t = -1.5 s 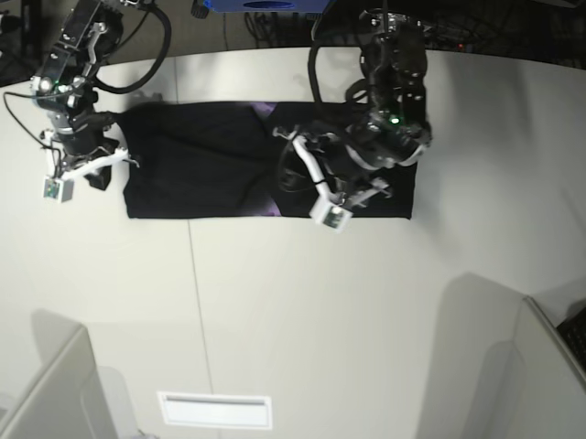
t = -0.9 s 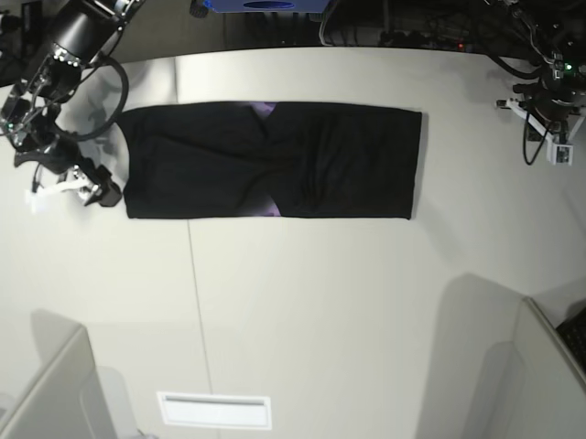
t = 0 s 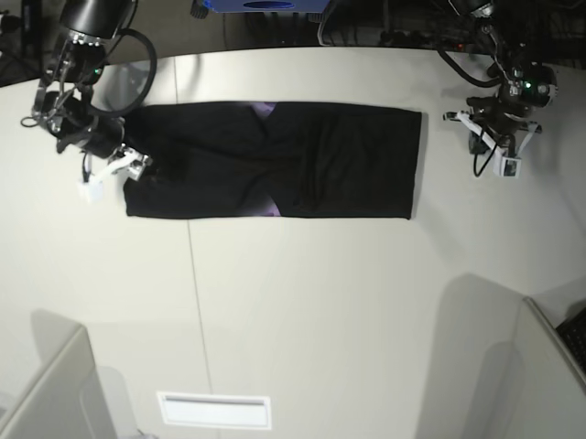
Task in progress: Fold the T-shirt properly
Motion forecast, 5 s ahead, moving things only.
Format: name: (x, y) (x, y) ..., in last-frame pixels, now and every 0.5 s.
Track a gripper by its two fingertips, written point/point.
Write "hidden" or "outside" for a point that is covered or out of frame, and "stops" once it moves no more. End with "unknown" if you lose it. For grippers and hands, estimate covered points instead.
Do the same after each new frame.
black T-shirt with sun print: (270, 161) (270, 163) (270, 164) (272, 166) (284, 164) (295, 162) (298, 163) (300, 164) stops
robot's left gripper: (472, 155)/(472, 155) (413, 170)/(412, 170) (375, 169)/(375, 169) (337, 166)/(337, 166) (339, 166)/(339, 166) (340, 166)/(340, 166) (343, 164)/(343, 164) (420, 142)/(420, 142) (486, 112)/(486, 111) (488, 112)/(488, 112) (497, 111)/(497, 111)
robot's right gripper: (168, 179)/(145, 164) (159, 172)/(157, 170) (155, 200)/(153, 198) (226, 201)/(222, 201) (276, 198)/(273, 197) (312, 187)/(309, 186) (320, 189)/(316, 188) (311, 197)/(308, 196) (320, 196)/(317, 195) (360, 201)/(340, 199) (320, 196)/(320, 196)

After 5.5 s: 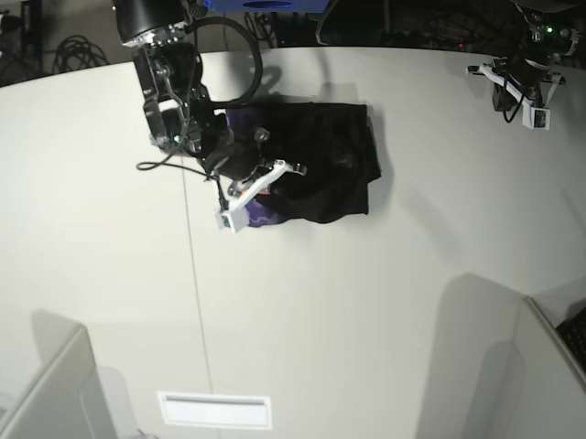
black T-shirt with sun print: (302, 163) (315, 163) (314, 162) (313, 161) (302, 162) (303, 161) (307, 160) (294, 172) (295, 171) (297, 171) (303, 174)
robot's left gripper: (498, 112)/(498, 112) (499, 112)/(499, 112) (481, 123)/(481, 123) (406, 163)/(367, 153) (355, 168)/(324, 169) (346, 174)/(342, 173) (318, 193)/(316, 186) (298, 196)/(298, 189) (300, 195)/(300, 188) (310, 203)/(311, 187) (309, 253)/(311, 215)
robot's right gripper: (291, 194)/(291, 194) (395, 208)/(395, 208) (284, 203)/(284, 202) (233, 191)/(233, 191) (198, 185)/(198, 185) (131, 175)/(131, 175) (103, 162)/(103, 162) (109, 152)/(109, 152) stops

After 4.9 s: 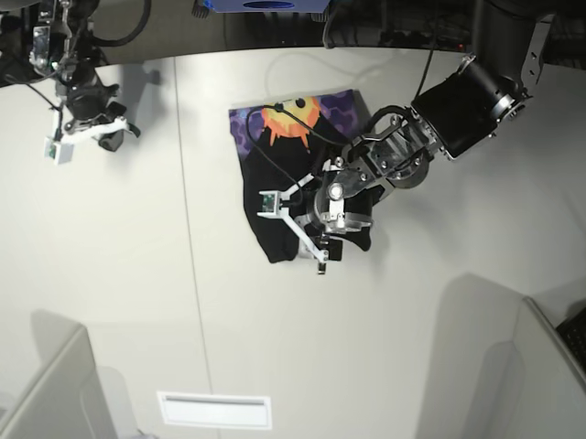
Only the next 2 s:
robot's left gripper: (311, 239)/(314, 201) (300, 307)/(290, 267) (396, 146)/(395, 146) outside outside
robot's right gripper: (110, 154)/(110, 154) (110, 154)/(110, 154) (108, 92)/(108, 92) outside outside

